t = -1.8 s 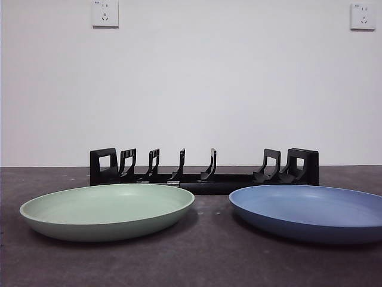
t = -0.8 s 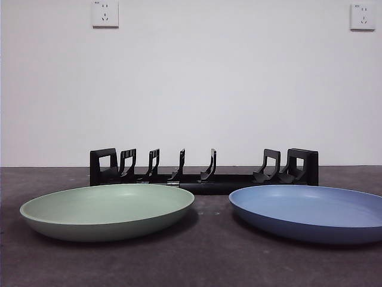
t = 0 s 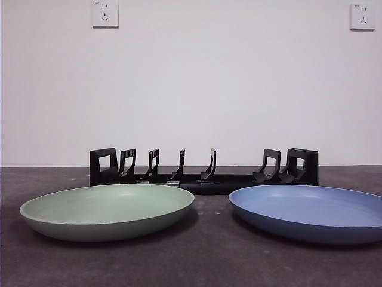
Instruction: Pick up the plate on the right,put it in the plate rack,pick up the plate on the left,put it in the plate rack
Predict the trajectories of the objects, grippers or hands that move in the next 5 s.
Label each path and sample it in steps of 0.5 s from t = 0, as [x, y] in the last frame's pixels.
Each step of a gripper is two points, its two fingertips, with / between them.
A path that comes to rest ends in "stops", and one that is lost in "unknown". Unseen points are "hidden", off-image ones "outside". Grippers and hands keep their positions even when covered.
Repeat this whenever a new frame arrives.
blue plate: [315, 213] [315, 213] [315, 213] [315, 213] [315, 213] [315, 213] [310, 213] [296, 142] [281, 50] [268, 12] [258, 13]
left gripper: outside outside outside outside outside outside outside outside outside [170, 19]/[185, 0] [181, 17]/[188, 6]
right gripper: outside outside [364, 59]/[381, 66] [356, 112]/[381, 117] [355, 165]/[381, 169] [361, 200]/[381, 204] [367, 206]/[381, 208] [357, 136]/[367, 138] [349, 46]/[356, 50] [342, 13]/[348, 20] [335, 12]/[340, 19]

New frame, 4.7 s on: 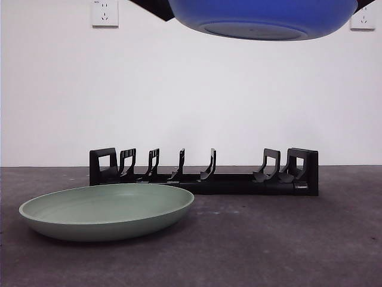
blue plate: [263, 10] [255, 16] [233, 23] [196, 24] [165, 31] [153, 75] [149, 104] [144, 128] [142, 134] [145, 137] [145, 137]
left gripper: [170, 19]/[185, 0] [188, 16]/[189, 10] [185, 20]/[184, 14] [184, 16]/[182, 12] [171, 12]/[167, 10] [158, 50]/[153, 50] [155, 82]/[150, 82] [152, 108]/[147, 108] [149, 114]/[142, 115] [148, 110]/[137, 115] [143, 86]/[131, 92]
right gripper: [338, 12]/[343, 19] [333, 12]/[338, 19] [298, 0]/[309, 29] outside outside outside outside outside outside outside outside

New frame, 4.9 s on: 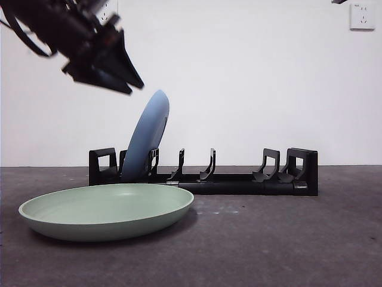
green plate: [107, 212] [107, 212] [107, 212] [107, 212] [107, 212] [107, 212] [103, 213] [118, 174] [147, 49] [177, 23] [176, 5]
left gripper: [143, 86]/[131, 92] outside outside outside outside outside outside outside outside outside [76, 17]/[93, 0]
right gripper: outside [263, 0]/[290, 33] [209, 85]/[240, 108] [173, 157]/[206, 173] [168, 187]/[202, 197] [175, 199]/[195, 204] [178, 203]/[185, 205] [193, 159]/[198, 161] [224, 46]/[230, 49] [255, 27]/[260, 32] [245, 23]/[249, 29]

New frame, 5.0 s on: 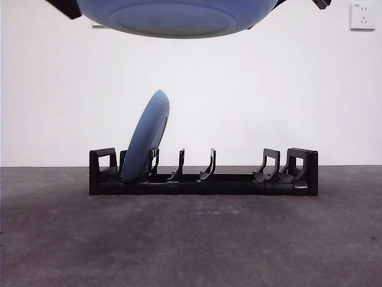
green plate: [176, 5] [174, 6] [180, 8] [191, 11] [211, 26] [212, 72] [202, 128] [208, 140] stops
left gripper: [76, 17]/[93, 0] [101, 3]/[104, 0] outside outside outside [223, 63]/[217, 63] [214, 119]/[208, 118] [216, 128]/[204, 129] [227, 119]/[210, 120] outside outside

